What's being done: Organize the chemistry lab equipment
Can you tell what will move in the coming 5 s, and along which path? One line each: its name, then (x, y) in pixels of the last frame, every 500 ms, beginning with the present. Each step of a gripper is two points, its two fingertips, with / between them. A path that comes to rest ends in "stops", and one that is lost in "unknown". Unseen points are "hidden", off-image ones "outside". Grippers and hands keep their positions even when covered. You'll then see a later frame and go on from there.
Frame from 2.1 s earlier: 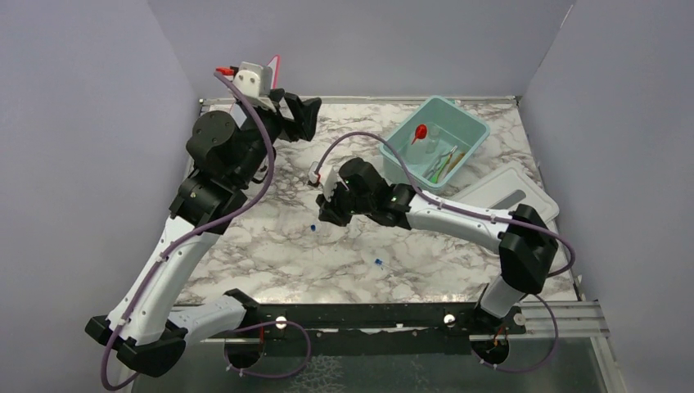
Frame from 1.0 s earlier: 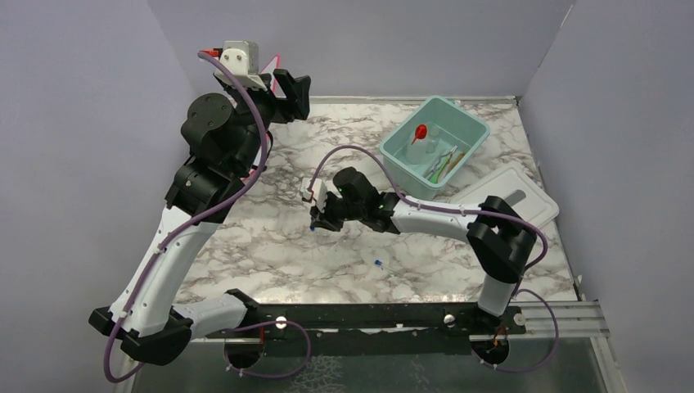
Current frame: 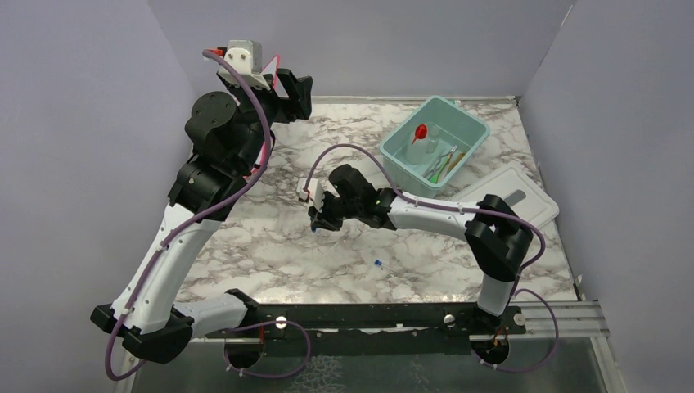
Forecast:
robot's left gripper: (273, 75)/(309, 77) (274, 75)/(309, 77) (274, 75)/(309, 77) (275, 81)/(310, 84) (270, 107)/(304, 110) (295, 181)/(314, 182) (307, 210)/(317, 210) (310, 220)/(317, 220) (310, 217)/(318, 216) (311, 220)/(317, 220) (305, 230)/(311, 230)
robot's right gripper: (312, 225)/(312, 222) (311, 225)/(312, 220) (311, 226)/(313, 219) (316, 211)/(322, 203) (345, 217)/(360, 208) (348, 235)/(363, 232) (358, 247)/(372, 243) stops

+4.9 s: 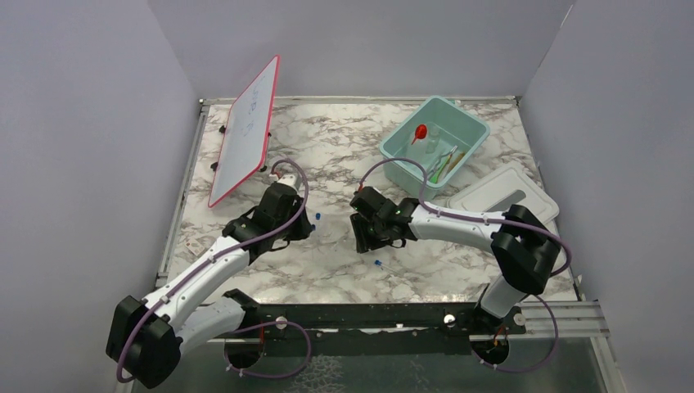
robot's left gripper: (306, 228)/(311, 228) (303, 221)/(310, 220) (290, 195)/(299, 194) (282, 190)/(292, 189) (281, 191)/(292, 189) (281, 191)/(292, 189) (281, 191)/(292, 189) (280, 191)/(292, 189) (280, 182)/(303, 181) (283, 174)/(308, 173) (283, 174)/(309, 173)
robot's right gripper: (359, 249)/(371, 245) (348, 237)/(360, 233) (317, 199)/(324, 198) (312, 211)/(319, 210) (308, 217)/(314, 217) (310, 218)/(315, 218) (307, 218)/(315, 217) (312, 209)/(323, 207) (369, 237)/(386, 229) (379, 262)/(390, 255) (380, 263)/(383, 261)

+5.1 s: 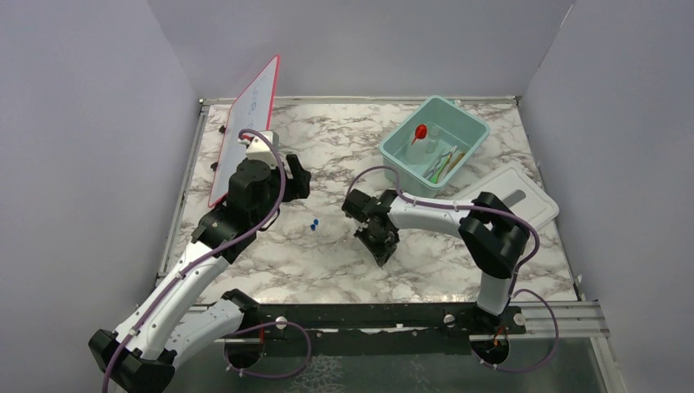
blue-capped test tube: (380, 265) hidden (349, 176) (342, 182) (339, 184) (338, 188) (334, 189) hidden hidden hidden hidden
robot's left gripper: (283, 174)/(309, 173) (309, 177)/(337, 183) (341, 183)/(351, 192) (343, 187)/(344, 189) (340, 187)/(341, 189) (340, 188)/(341, 191) (319, 174)/(337, 192) (267, 158)/(301, 170) (262, 150)/(296, 159) stops
robot's right gripper: (381, 262)/(383, 260) (358, 201)/(361, 200) (344, 170)/(347, 170) (340, 173)/(348, 170) (336, 178)/(346, 175) (336, 183)/(344, 181) (336, 182)/(340, 181) (333, 201)/(336, 200) (317, 206)/(319, 204) (315, 213)/(317, 211) (316, 213)/(319, 211)

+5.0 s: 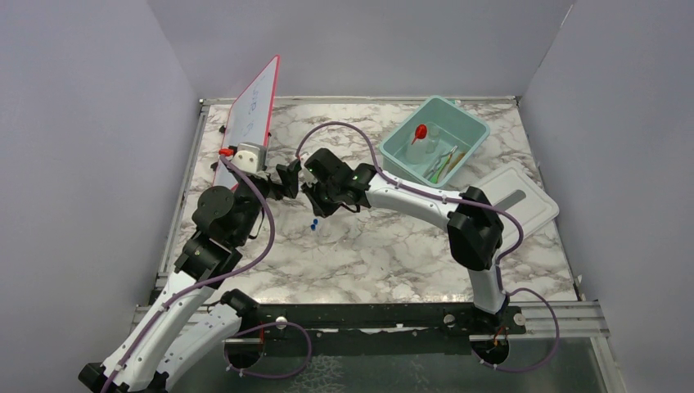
robot's left gripper: (264, 150)/(298, 159) (264, 150)/(298, 159) (265, 154)/(299, 163) (266, 159)/(300, 166) (267, 159)/(300, 167) (263, 159)/(299, 166) (258, 176)/(293, 182) (292, 162)/(324, 172) (325, 150)/(352, 160) (328, 150)/(355, 159) (338, 153)/(365, 164)
robot's right gripper: (316, 213)/(319, 211) (314, 218)/(321, 211) (314, 209)/(324, 203) (307, 216)/(322, 210) (306, 219)/(317, 214) (310, 205)/(325, 200) (418, 171)/(435, 176) (484, 182)/(495, 192) (473, 177)/(481, 184) (483, 183)/(490, 190) (485, 186)/(485, 186)

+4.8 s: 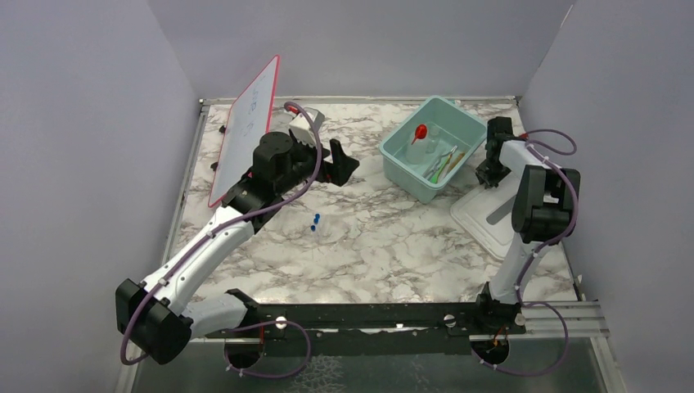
white plastic lid: (504, 210) (515, 200) (529, 192) (490, 152) (447, 137) (437, 140) stops
robot's left gripper: (332, 152)/(359, 162) (349, 159)/(375, 171) (358, 166)/(382, 179) (359, 165)/(383, 177) (344, 158)/(372, 168) (343, 149)/(371, 161) (357, 137)/(387, 150) (377, 133)/(404, 145) (379, 144)/(393, 148) (376, 136)/(387, 139) (376, 133)/(386, 136)
robot's right gripper: (484, 185)/(486, 187) (494, 169)/(495, 170) (515, 150)/(515, 150) (478, 122)/(478, 122) (423, 101)/(424, 101) (407, 113)/(414, 118) (429, 86)/(443, 94) (470, 133)/(484, 142) (470, 147)/(476, 151) (464, 152)/(469, 156) (461, 151)/(465, 156)

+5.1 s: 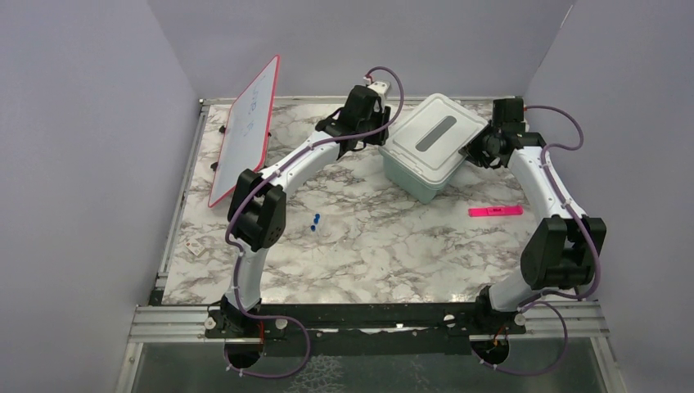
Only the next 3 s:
white plastic lid: (435, 137) (436, 140) (432, 138) (424, 136) (416, 134) stops
teal plastic bin: (435, 148) (435, 149) (432, 148) (423, 147) (415, 147) stops
robot's left gripper: (377, 134)/(387, 136) (380, 142)/(389, 144) (379, 142)/(388, 145) (363, 145)/(379, 150) (327, 123)/(361, 128) (263, 149)/(301, 151) (198, 181)/(242, 176)
robot's right gripper: (462, 152)/(466, 157) (465, 156)/(470, 161) (458, 157)/(464, 162) (446, 144)/(452, 147) (459, 131)/(474, 138) (496, 158)/(518, 168) (516, 176)/(546, 192)

